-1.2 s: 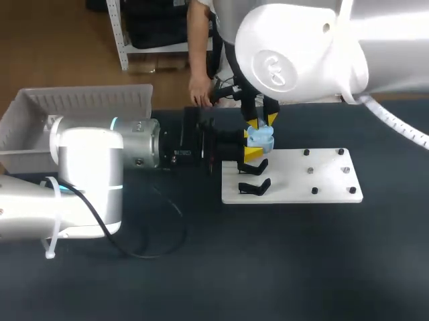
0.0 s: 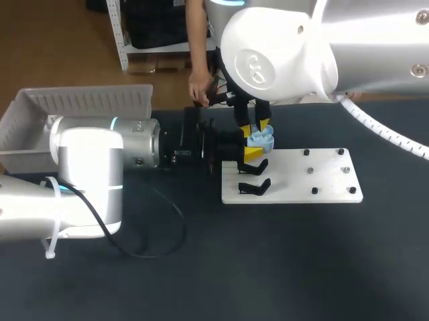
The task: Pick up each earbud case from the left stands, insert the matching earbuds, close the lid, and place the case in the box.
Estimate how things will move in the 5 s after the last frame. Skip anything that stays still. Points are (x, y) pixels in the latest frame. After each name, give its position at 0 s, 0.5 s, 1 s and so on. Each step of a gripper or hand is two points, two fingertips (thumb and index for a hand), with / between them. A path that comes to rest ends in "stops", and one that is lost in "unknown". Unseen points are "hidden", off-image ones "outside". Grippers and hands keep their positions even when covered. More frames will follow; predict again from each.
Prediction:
hand on the left: (208, 102)/(205, 106) (220, 105)/(212, 109) (222, 106)/(214, 110) (223, 106)/(215, 110) (223, 105)/(216, 110) (224, 105)/(217, 110) (221, 100)/(211, 106) (215, 93)/(204, 102) (213, 87)/(200, 97) (215, 82)/(203, 91) (217, 76)/(206, 84)
robot's right gripper: (252, 132)/(260, 130) (254, 133)/(261, 130) (254, 134)/(262, 132) (254, 133)/(262, 131) (254, 135)/(262, 132) (255, 134)/(263, 132) (254, 135)/(262, 132) (254, 137)/(262, 134) (249, 137)/(263, 133) (247, 113)/(291, 108) (266, 125)/(309, 123)

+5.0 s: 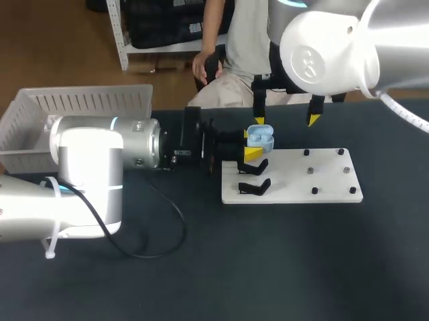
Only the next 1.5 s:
light blue earbud case: (260, 140) (260, 143) (255, 136) (189, 113)
hand on the left: (217, 76)/(206, 84) (220, 83)/(210, 91) (227, 92)/(220, 102) (231, 97)/(228, 104)
robot's left gripper: (261, 141)/(262, 149) (261, 141)/(262, 149) (256, 134)/(257, 142) (193, 111)/(196, 117)
robot's right gripper: (266, 125)/(309, 123) (264, 131)/(308, 130) (292, 106)/(338, 110) (304, 109)/(351, 114)

